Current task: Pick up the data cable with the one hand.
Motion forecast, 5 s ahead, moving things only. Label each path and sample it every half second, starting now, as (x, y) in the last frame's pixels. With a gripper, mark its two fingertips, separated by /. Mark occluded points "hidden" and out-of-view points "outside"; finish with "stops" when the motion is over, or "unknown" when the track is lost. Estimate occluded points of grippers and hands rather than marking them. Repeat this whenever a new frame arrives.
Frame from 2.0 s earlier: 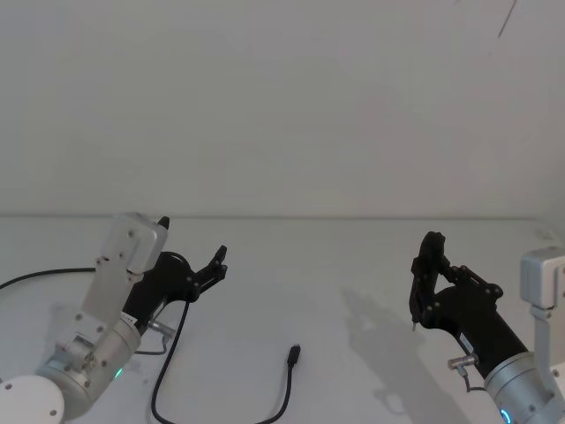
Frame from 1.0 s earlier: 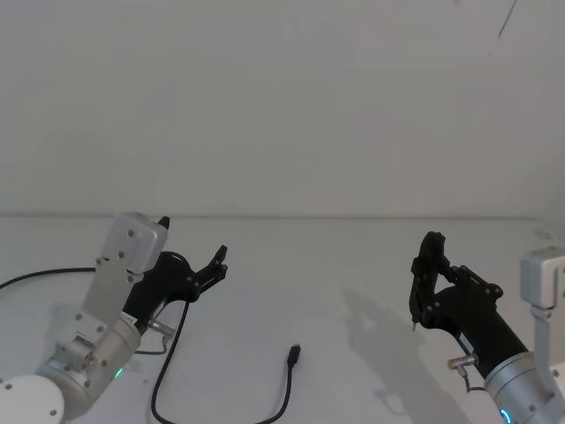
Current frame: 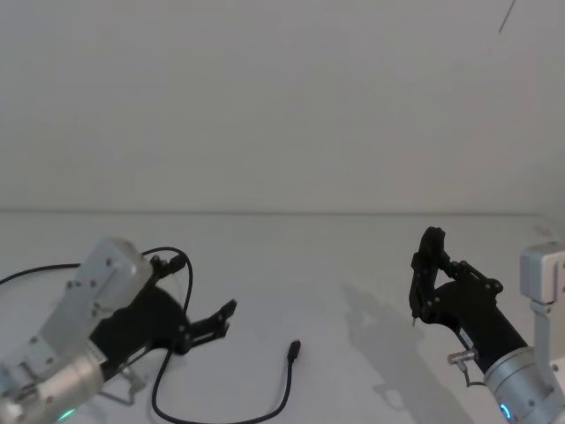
black data cable: (173, 329) (173, 330) (173, 331) (173, 332) (173, 332) (173, 332) (169, 329) (165, 327) (164, 325) (166, 324) (177, 318)
robot's left gripper: (188, 259)/(236, 307) (178, 288)/(219, 348) (191, 314)/(225, 382) (202, 348)/(232, 419) (211, 367)/outside (223, 374)/outside (233, 383)/outside (239, 398)/(249, 422) (241, 408)/(243, 413) (244, 403)/(246, 409) (267, 386)/(268, 392)

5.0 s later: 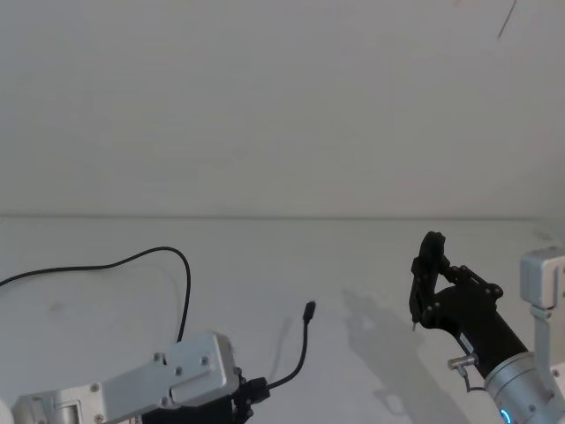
black data cable: (177, 318) (205, 310) (225, 307) (227, 309) (219, 311) (212, 313) stops
black electric screwdriver: (426, 275) (426, 273) (431, 264) (437, 256) (440, 251) (443, 246) (424, 243) (407, 238) (400, 236) stops
robot's left gripper: (267, 386)/(268, 392) (311, 376)/(312, 382) (352, 374)/(352, 380) (355, 378)/(355, 385) (327, 385)/(327, 392) (316, 388)/(316, 395) stops
robot's right gripper: (419, 258)/(436, 254) (419, 258)/(436, 254) (422, 250)/(439, 245) (445, 239)/(463, 232) (469, 231)/(487, 223) (444, 226)/(460, 218) (415, 224)/(430, 217) (399, 218)/(414, 210) (391, 215)/(406, 208) (393, 216)/(408, 208) (394, 219)/(409, 212)

